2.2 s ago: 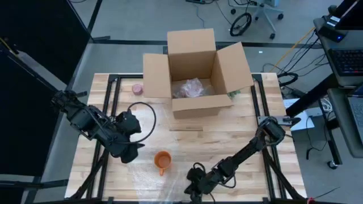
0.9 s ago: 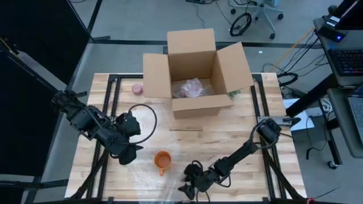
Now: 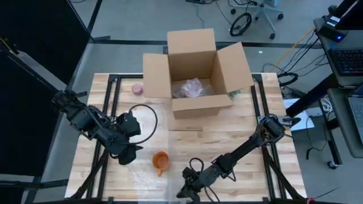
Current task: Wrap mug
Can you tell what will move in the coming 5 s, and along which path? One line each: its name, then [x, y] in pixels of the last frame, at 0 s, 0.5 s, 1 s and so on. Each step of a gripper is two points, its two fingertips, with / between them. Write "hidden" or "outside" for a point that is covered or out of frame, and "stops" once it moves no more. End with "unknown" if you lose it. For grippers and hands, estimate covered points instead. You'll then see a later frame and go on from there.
orange mug: [161, 162] [139, 167] [139, 167] [139, 167] [139, 167] [139, 167] [142, 165] [144, 160] [143, 151] [144, 151] [146, 150]
bubble wrap sheet: [150, 154] [155, 154] [158, 155] [158, 155] [158, 155] [158, 155] [157, 155] [155, 155] stops
left gripper: [143, 148]/[143, 147] [143, 148]/[143, 147] [146, 147]/[146, 145] [139, 162]/[144, 155] [133, 173]/[141, 161] [131, 172]/[138, 159] [134, 169]/[139, 159] [139, 162]/[142, 156] [141, 154]/[144, 147] [141, 153]/[145, 147] [143, 152]/[147, 146]
right gripper: [176, 197]/[176, 195] [179, 185]/[179, 183] [199, 180]/[199, 178] [204, 170]/[203, 167] [207, 162]/[206, 157] [204, 159]/[204, 152] [202, 158]/[203, 149] [202, 157]/[203, 148] [202, 155]/[203, 147] stops

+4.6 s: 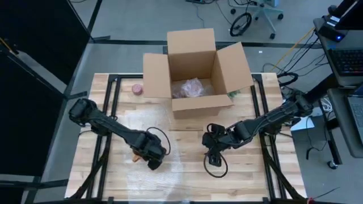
bubble wrap sheet: [153, 156] [153, 156] [153, 156] [153, 156] [153, 156] [153, 156] [153, 156] [152, 156] [150, 154] [145, 142] [148, 139]
left gripper: [141, 153]/[145, 147] [143, 153]/[147, 145] [141, 155]/[149, 142] [137, 157]/[146, 140] [137, 158]/[146, 141] [136, 159]/[145, 142] [135, 159]/[144, 142] [133, 158]/[141, 142] [128, 148]/[130, 137] [130, 133]/[130, 122] [141, 139]/[140, 128]
right gripper: [204, 154]/[204, 146] [203, 154]/[204, 145] [203, 156]/[202, 147] [197, 170]/[193, 159] [186, 189]/[184, 183] [177, 203]/[176, 203] [177, 203]/[176, 203] [173, 199]/[173, 199] [162, 176]/[162, 174] [153, 131]/[153, 129] [152, 118]/[152, 116]

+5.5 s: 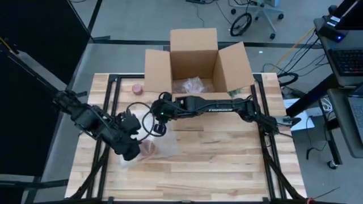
left gripper: [142, 143]/[141, 132] [143, 145]/[143, 135] [144, 146]/[146, 139] [145, 147]/[147, 143] [146, 148]/[147, 146] [146, 150]/[147, 148] [145, 149]/[147, 147] [143, 144]/[144, 141] [140, 138]/[142, 133] [135, 134]/[136, 128] [130, 130]/[129, 124]
right gripper: [153, 117]/[153, 115] [153, 117]/[153, 115] [153, 117]/[153, 115] [153, 117]/[153, 115] [155, 118]/[155, 115] [155, 118]/[155, 116] [155, 118]/[155, 115] [155, 124]/[155, 118] [155, 132]/[154, 123] [145, 138]/[145, 132] [133, 144]/[133, 142]

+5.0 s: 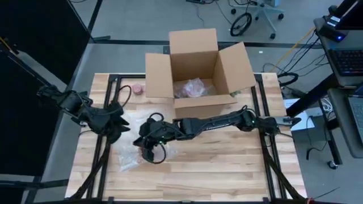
orange mug: [146, 151] [146, 151] [146, 151] [146, 151] [146, 151] [146, 151] [146, 151] [152, 151] [161, 151] [174, 160] [181, 167]
bubble wrap sheet: [145, 141] [145, 141] [145, 141] [145, 141] [145, 141] [145, 141] [146, 140] [147, 141] [148, 144] [154, 153] [157, 159]
right gripper: [133, 144]/[133, 142] [136, 148]/[136, 146] [143, 150]/[142, 147] [150, 149]/[150, 145] [159, 149]/[157, 141] [157, 154]/[152, 142] [154, 155]/[149, 144] [156, 155]/[151, 146] [161, 155]/[156, 147] [172, 163]/[167, 156] [179, 169]/[174, 162]

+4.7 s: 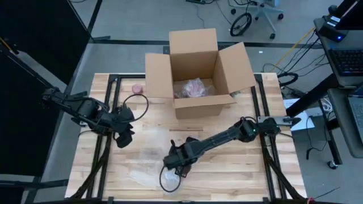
bubble wrap sheet: [157, 159] [157, 160] [157, 160] [157, 160] [157, 160] [157, 160] [159, 160] [163, 161] stops
left gripper: [135, 133]/[133, 127] [135, 133]/[133, 127] [135, 133]/[133, 127] [135, 133]/[133, 127] [135, 133]/[133, 127] [135, 133]/[133, 127] [136, 133]/[134, 127] [138, 135]/[136, 129] [139, 142]/[140, 134] [140, 149]/[144, 140] [140, 152]/[144, 144]
right gripper: [179, 168]/[173, 162] [180, 169]/[174, 163] [178, 170]/[174, 163] [176, 171]/[173, 163] [176, 171]/[172, 162] [175, 171]/[171, 162] [176, 173]/[172, 159] [182, 173]/[178, 156] [189, 179]/[188, 165] [196, 186]/[197, 173] [196, 184]/[198, 172]

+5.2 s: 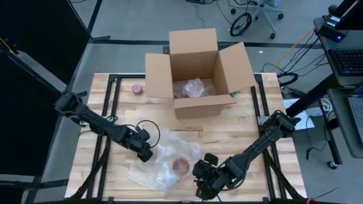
orange mug: [181, 167] [180, 167] [180, 167] [180, 167] [180, 167] [180, 167] [181, 166] [180, 164] [175, 160] [173, 157] [172, 156]
left gripper: [140, 152]/[143, 146] [143, 144]/[145, 142] [140, 145]/[145, 136] [135, 149]/[142, 137] [137, 154]/[145, 143] [146, 153]/[149, 149] [155, 152]/[156, 150] [161, 152]/[162, 151] [161, 151]/[162, 149] [163, 155]/[165, 149] [166, 159]/[169, 148]
right gripper: [194, 181]/[196, 169] [185, 176]/[186, 161] [184, 175]/[185, 160] [184, 175]/[185, 160] [184, 175]/[185, 160] [183, 174]/[184, 161] [181, 172]/[181, 161] [177, 167]/[177, 159] [171, 160]/[171, 153] [169, 158]/[169, 151] [168, 157]/[168, 150]

